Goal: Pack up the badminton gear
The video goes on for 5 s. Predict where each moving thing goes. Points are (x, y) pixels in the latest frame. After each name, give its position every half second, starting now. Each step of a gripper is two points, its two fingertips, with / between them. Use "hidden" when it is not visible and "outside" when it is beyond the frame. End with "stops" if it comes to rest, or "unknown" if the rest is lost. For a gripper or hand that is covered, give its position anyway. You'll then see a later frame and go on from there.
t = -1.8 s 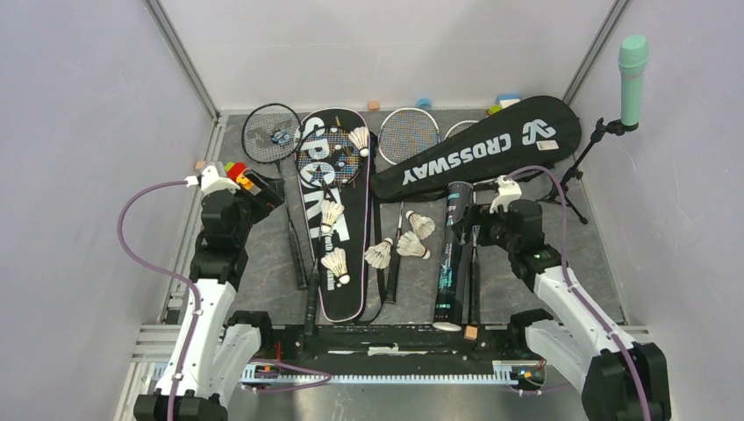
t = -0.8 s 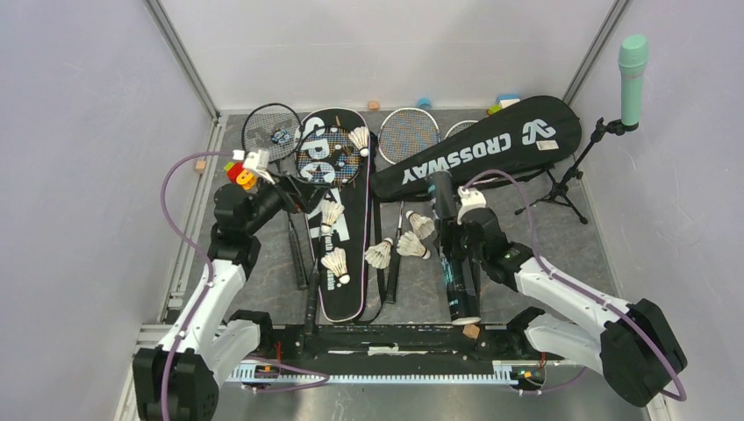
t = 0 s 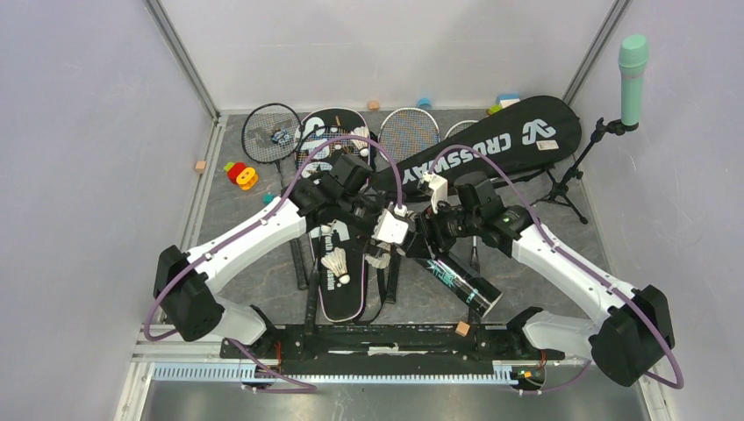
black shuttlecock tube: (445, 271) (442, 268) (447, 252) (430, 236) (414, 225) (411, 218) (399, 205) (399, 209) (395, 210) (392, 207) (374, 182)
round translucent tube cap: (492, 305) (490, 301) (503, 275) (490, 244) (474, 220) (470, 207) (455, 191) (456, 194) (450, 196) (470, 188) (501, 200)
robot's left gripper: (404, 217)/(391, 252) (413, 215)/(400, 249) (416, 214)/(407, 242) (396, 208)/(396, 236) (378, 206)/(384, 233) (370, 210)/(378, 236) (361, 197)/(372, 222) (365, 200)/(375, 226) (363, 201)/(373, 227) (362, 198)/(372, 223) (348, 184)/(365, 207)
robot's right gripper: (407, 253)/(420, 240) (401, 249)/(413, 238) (408, 239)/(423, 224) (445, 213)/(474, 194) (467, 216)/(494, 201) (458, 220)/(458, 220) (497, 196)/(497, 196) (444, 212)/(458, 197) (442, 203)/(442, 203) (465, 198)/(465, 198) (499, 197)/(499, 197)

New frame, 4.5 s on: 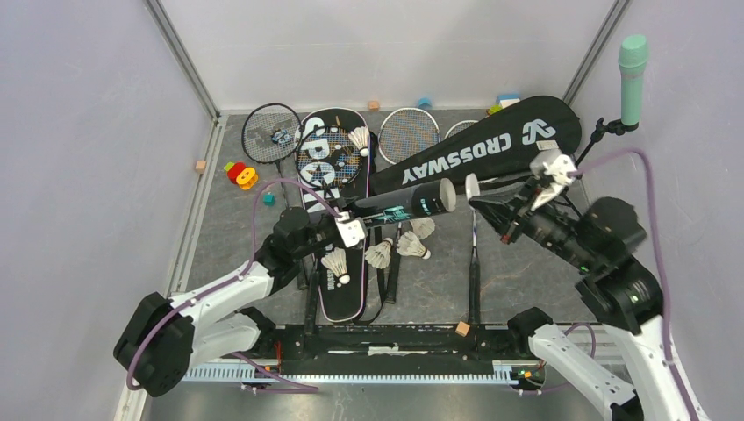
black shuttlecock tube: (392, 207) (372, 179) (301, 161) (297, 167) (295, 172) (306, 179) (338, 196) (354, 212) (353, 216) stops
round translucent tube cap: (472, 187) (504, 201) hidden hidden (508, 261) hidden (508, 261) stops
white feather shuttlecock: (379, 254) (379, 254) (379, 254) hidden hidden hidden (410, 169) (398, 177) (389, 184) (390, 189) (391, 194)
robot's left gripper: (360, 199)/(370, 224) (344, 180)/(363, 202) (294, 172)/(322, 180) (286, 181)/(315, 188) (290, 184)/(318, 192) (298, 189)/(325, 200) (327, 205)/(347, 226) (334, 214)/(352, 238) (333, 218)/(350, 241) stops
robot's right gripper: (470, 197)/(470, 197) (497, 204)/(497, 204) (486, 250)/(509, 252) (398, 265)/(413, 234) (374, 255)/(381, 226) (379, 225)/(379, 225) (415, 131)/(415, 131) (400, 156)/(400, 156) (379, 173)/(379, 171) (385, 187)/(395, 144) (384, 176)/(398, 132)

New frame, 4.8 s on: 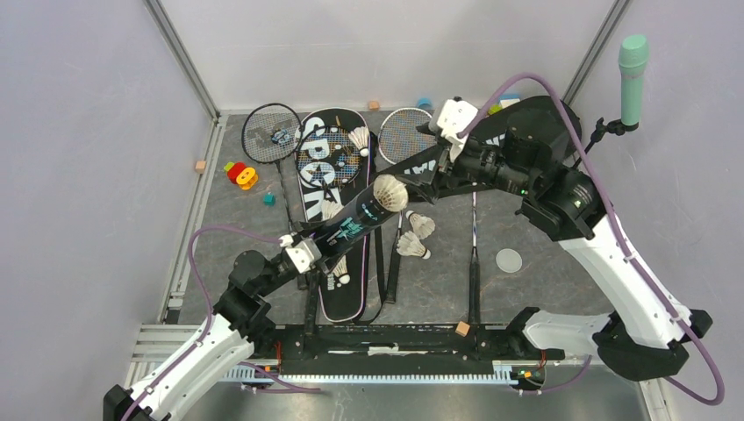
black shuttlecock tube: (355, 221) (354, 222) (355, 218) (345, 202) (301, 179) (269, 168) (271, 172) (287, 176) (291, 176) (279, 172) (281, 172)
white feather shuttlecock: (336, 265) (336, 265) (336, 265) (336, 265) (336, 265) (336, 265) (335, 272) (333, 285) (335, 286) (338, 285) (342, 281)
robot's left gripper: (336, 220)/(352, 245) (338, 228)/(353, 253) (329, 209)/(349, 233) (320, 196)/(343, 219) (307, 198)/(332, 215) (261, 189)/(291, 189) (259, 192)/(289, 191) (271, 192)/(300, 196) (283, 193)/(311, 199) (274, 194)/(303, 197) (274, 194)/(303, 197)
robot's right gripper: (396, 173)/(415, 128) (371, 205)/(377, 162) (389, 185)/(415, 148) (382, 160)/(410, 122) (437, 140)/(478, 107) (346, 257)/(366, 234) (331, 264)/(347, 247) (344, 225)/(351, 218) (332, 230)/(349, 194) (335, 283)/(349, 256) (330, 286)/(336, 274)

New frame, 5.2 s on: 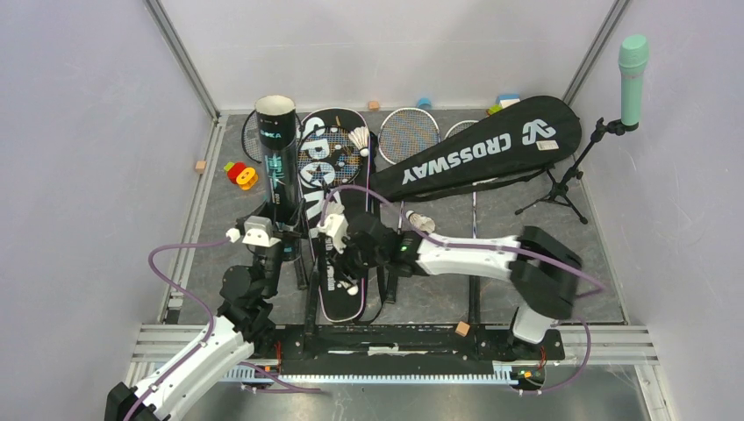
black shuttlecock tube: (281, 172) (305, 180) (327, 187) (327, 191) (343, 196) (353, 208) (349, 220) (346, 232) (330, 226) (289, 183) (273, 176)
white feather shuttlecock: (344, 279) (367, 146) (348, 93) (342, 117) (369, 145) (386, 172) (382, 190) (378, 209) (354, 199) (287, 133) (262, 120)
robot's left gripper: (276, 194)/(304, 197) (297, 195)/(324, 207) (313, 199)/(337, 215) (313, 197)/(337, 212) (319, 200)/(342, 217) (339, 217)/(356, 241) (346, 226)/(359, 252) (344, 234)/(357, 261) (327, 213)/(347, 236) (283, 195)/(311, 201) (269, 194)/(298, 196)
robot's right gripper: (335, 275)/(341, 264) (369, 132)/(385, 117) (333, 100)/(349, 84) (320, 127)/(344, 99) (332, 131)/(365, 91) (408, 171)/(439, 129) (398, 199)/(418, 157) (377, 215)/(391, 171) (370, 165)/(396, 121) (418, 126)/(463, 110) (343, 201)/(370, 195)

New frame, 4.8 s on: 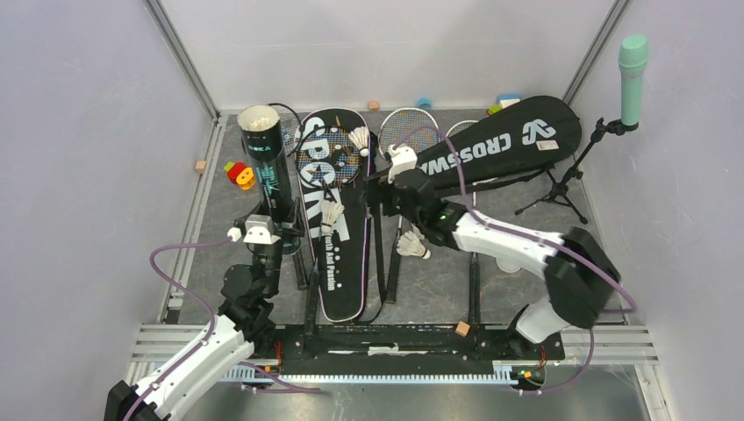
black shuttlecock tube: (271, 176) (278, 177) (283, 178) (283, 177) (315, 183) (331, 190) (329, 194) (332, 199) (355, 217) (367, 231) (369, 240)
white feather shuttlecock: (259, 121) (269, 119) (276, 119) (277, 121) (318, 131) hidden hidden hidden hidden hidden hidden
white feather shuttlecock: (330, 216) (330, 216) (337, 202) (356, 165) (380, 109) (354, 95) (341, 118) (341, 141) (380, 181) (401, 207) (406, 219)
robot's left gripper: (270, 194)/(299, 196) (272, 195)/(301, 197) (279, 195)/(307, 197) (281, 193)/(309, 198) (309, 196)/(334, 208) (325, 202)/(347, 218) (325, 201)/(347, 218) (329, 203)/(350, 221) (345, 217)/(360, 240) (352, 232)/(363, 259) (352, 235)/(363, 262)
robot's right gripper: (362, 198)/(392, 188) (330, 212)/(355, 209) (320, 214)/(337, 212) (343, 183)/(352, 180) (372, 119)/(381, 109) (348, 106)/(356, 94) (333, 137)/(347, 110) (331, 158)/(343, 113) (374, 154)/(398, 110) (410, 198)/(425, 152) (388, 209)/(397, 166)

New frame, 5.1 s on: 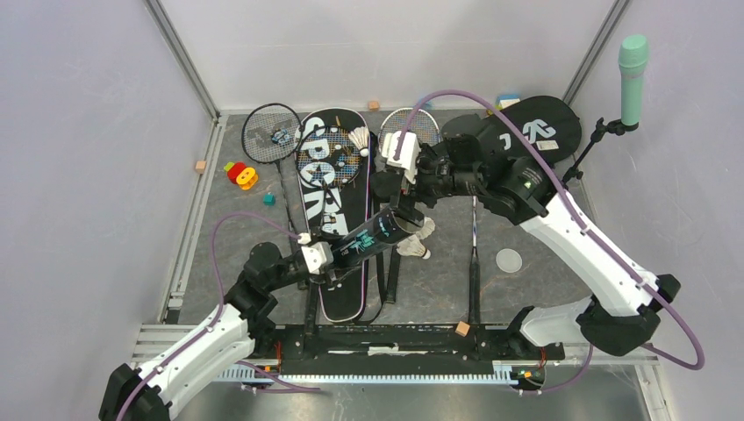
black shuttlecock tube: (369, 241) (364, 227) (336, 193) (317, 182) (323, 186) (333, 191) (341, 195) (345, 198) (349, 201) (356, 209) (362, 218)
white feather shuttlecock: (407, 220) (399, 203) (359, 149) (323, 127) (333, 134) (347, 143) (357, 150) hidden hidden hidden hidden
white feather shuttlecock: (413, 245) (413, 245) (413, 245) hidden hidden hidden (407, 130) (392, 141) (377, 153) (383, 169) (393, 187)
robot's left gripper: (352, 238)/(362, 265) (346, 224)/(359, 250) (326, 203)/(348, 222) (307, 194)/(332, 206) (306, 193)/(332, 205) (317, 197)/(341, 212) (332, 206)/(352, 226) (336, 209)/(355, 229) (338, 210)/(356, 232) (338, 211)/(356, 233) (347, 222)/(361, 246)
robot's right gripper: (386, 210)/(394, 168) (425, 172)/(453, 126) (426, 196)/(458, 171) (415, 260)/(429, 231) (404, 253)/(409, 243) (395, 189)/(403, 177) (391, 125)/(401, 112) (364, 150)/(372, 133) (364, 155)/(377, 132) (364, 159)/(386, 124) (398, 176)/(422, 134)

